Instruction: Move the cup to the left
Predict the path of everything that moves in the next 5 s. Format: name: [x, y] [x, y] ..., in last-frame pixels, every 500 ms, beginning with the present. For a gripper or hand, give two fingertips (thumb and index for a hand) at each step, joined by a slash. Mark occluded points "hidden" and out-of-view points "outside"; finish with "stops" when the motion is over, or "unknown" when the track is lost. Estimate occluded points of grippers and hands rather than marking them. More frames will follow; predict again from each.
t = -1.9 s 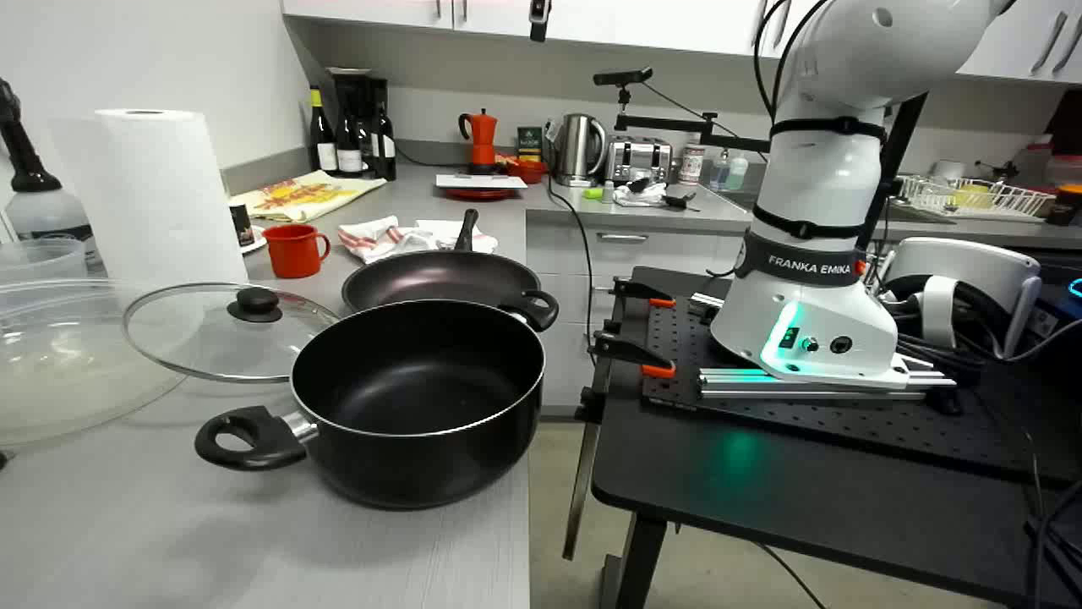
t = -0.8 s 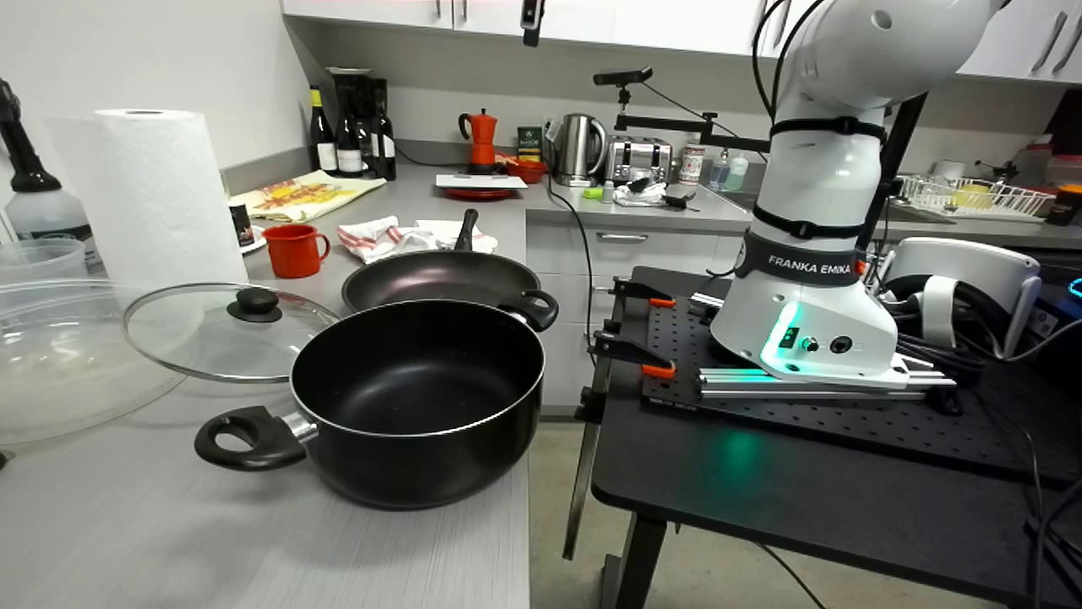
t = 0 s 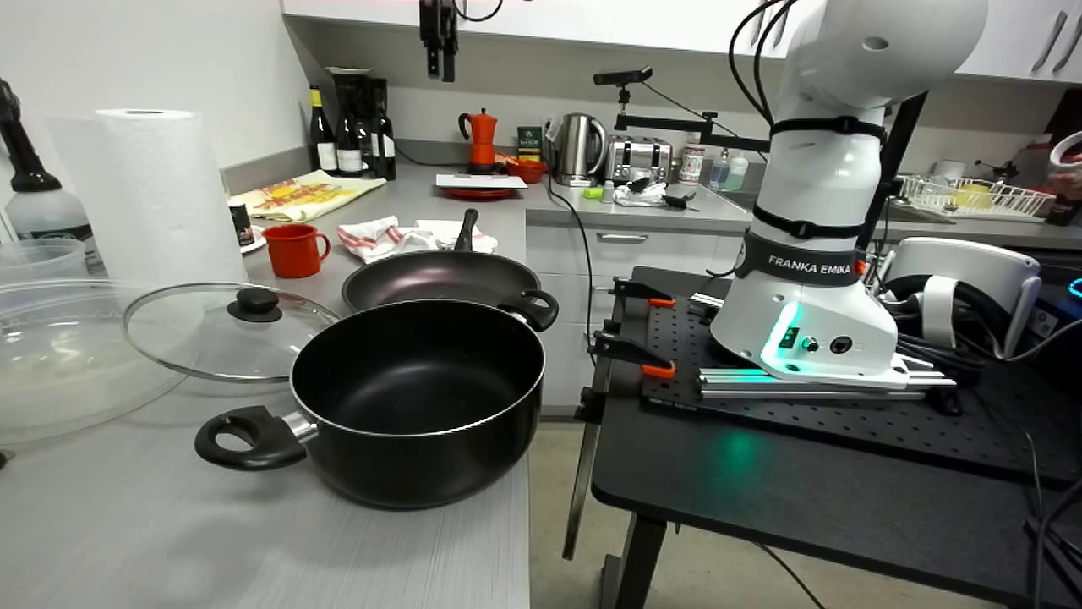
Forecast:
human hand holding a controller: [1068, 152]/[1077, 164] [1070, 194]/[1078, 206] [1072, 235]/[1079, 249] [1067, 207]/[1075, 220] [1061, 180]/[1072, 192] [1056, 155]/[1068, 167] [1053, 169]/[1065, 183] [1053, 168]/[1067, 181] [1055, 178]/[1069, 189] stops
gripper: [449, 81]/[438, 81] [403, 111]/[396, 117] [369, 140]/[371, 152] [356, 155]/[362, 167] [357, 162]/[362, 174] [346, 196]/[352, 208] [337, 212]/[347, 224] [325, 218]/[338, 230] [316, 223]/[333, 234] stops

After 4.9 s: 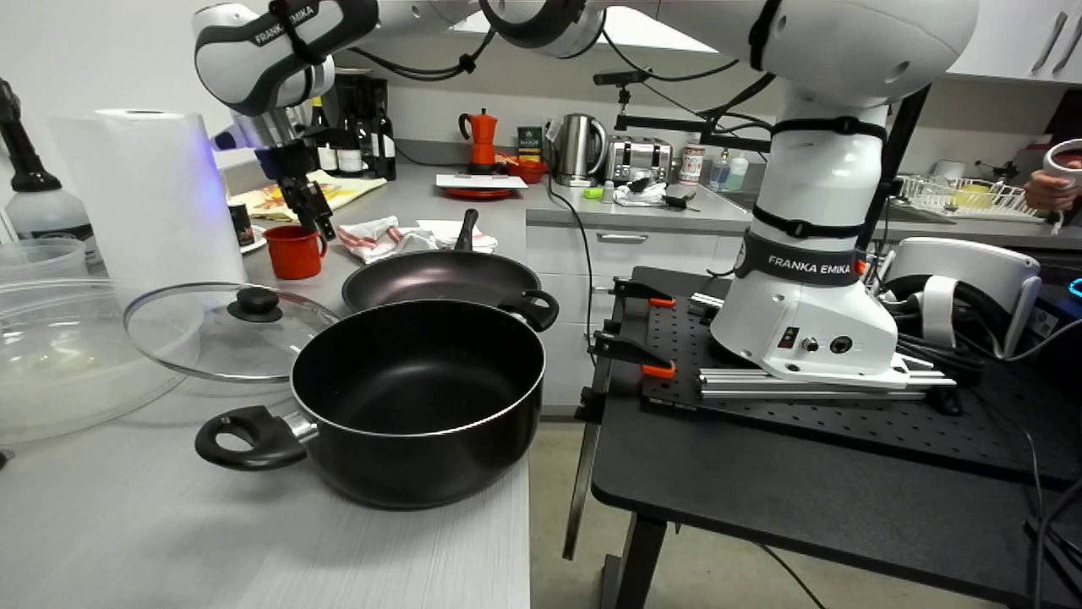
red mug: [296, 252] [296, 252] [304, 253] [311, 254] [302, 255] [291, 256] [284, 257] [295, 249] [303, 238] [309, 227] [315, 219]
white paper towel roll: [172, 225] [171, 225] [169, 225] [167, 225] [162, 224] [154, 222] [151, 222] [166, 224] stops
gripper: [315, 230]/[334, 239] [312, 236]/[332, 245] [318, 244]/[330, 249] [321, 243]/[323, 244] [318, 242]/[320, 243] [299, 242]/[301, 243] [287, 240]/[289, 241] [301, 234]/[303, 235] [305, 224]/[307, 225] [314, 215]/[315, 217] [321, 204]/[323, 206]

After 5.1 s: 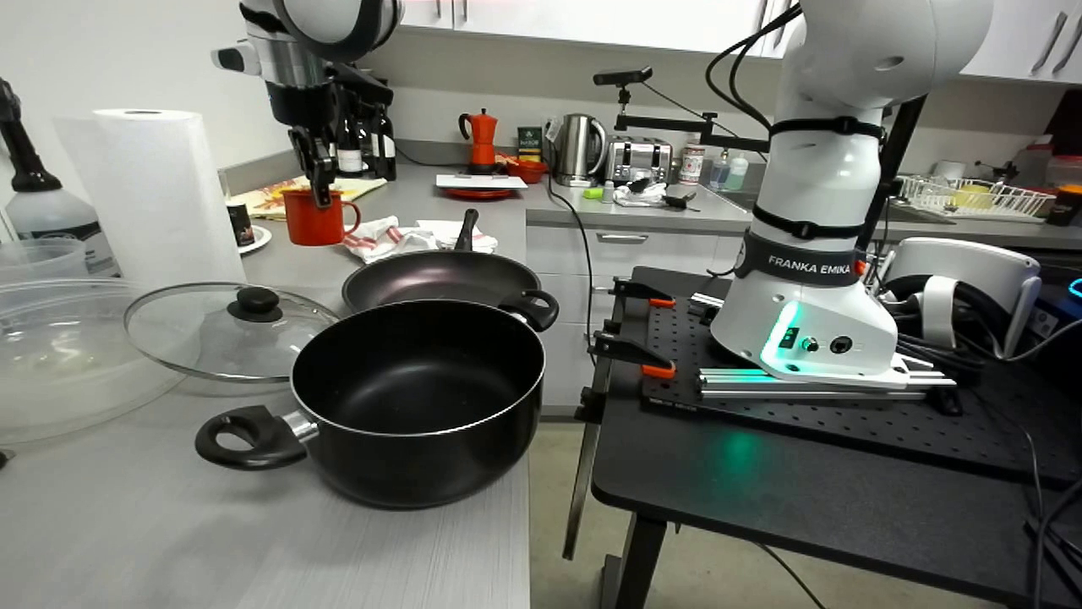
red mug: [316, 217] [302, 224] [276, 237] [263, 251] [250, 260] [239, 276] [234, 299] [228, 308] [221, 318] [220, 319] [199, 339]
gripper: [322, 203]/[324, 205] [311, 209]/[313, 211] [286, 221]/[289, 223] [275, 235]/[279, 237] [266, 244]/[271, 246] [260, 263]/[266, 265] [252, 277]/[258, 279] [249, 287]/[255, 289] [247, 302]/[254, 304] [248, 302]/[254, 304] [231, 324]/[239, 325]

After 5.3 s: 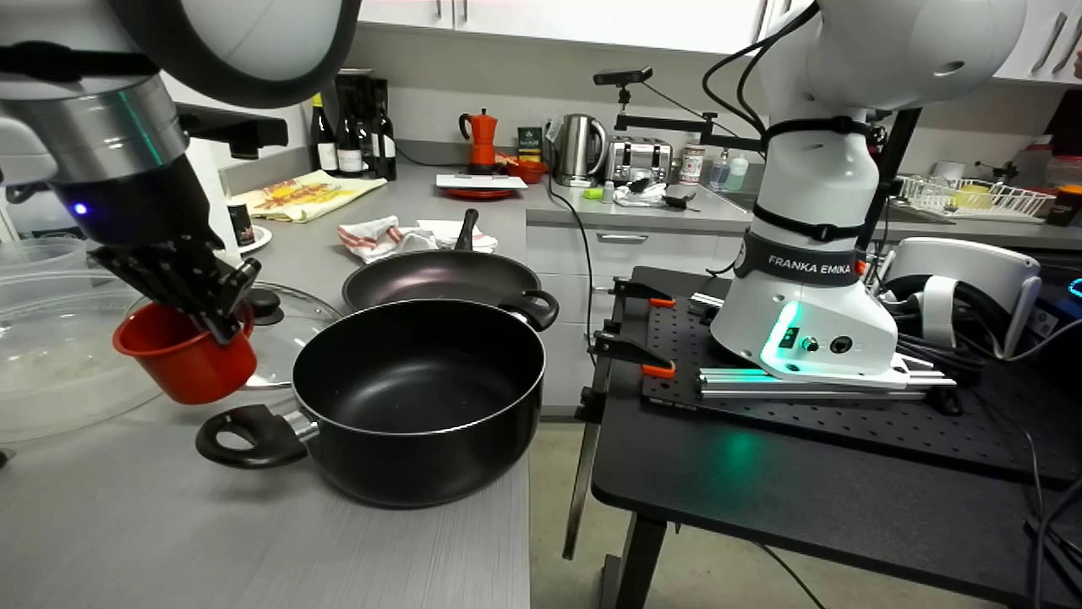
red mug: [188, 350] [160, 365] [129, 379] [105, 396] [91, 424] [77, 451] [45, 484] [20, 502] [21, 499] stops
glass lid with black knob: [235, 335] [226, 341] [218, 347] stops
gripper: [219, 336]/[227, 337] [195, 350]/[203, 351] [157, 361]/[166, 362] [127, 367]/[138, 368] [120, 393]/[130, 393] [98, 423]/[110, 423] [60, 454]/[72, 453] [40, 470]/[53, 470] [46, 469]/[79, 469] [20, 468]/[128, 468] outside/[135, 463]

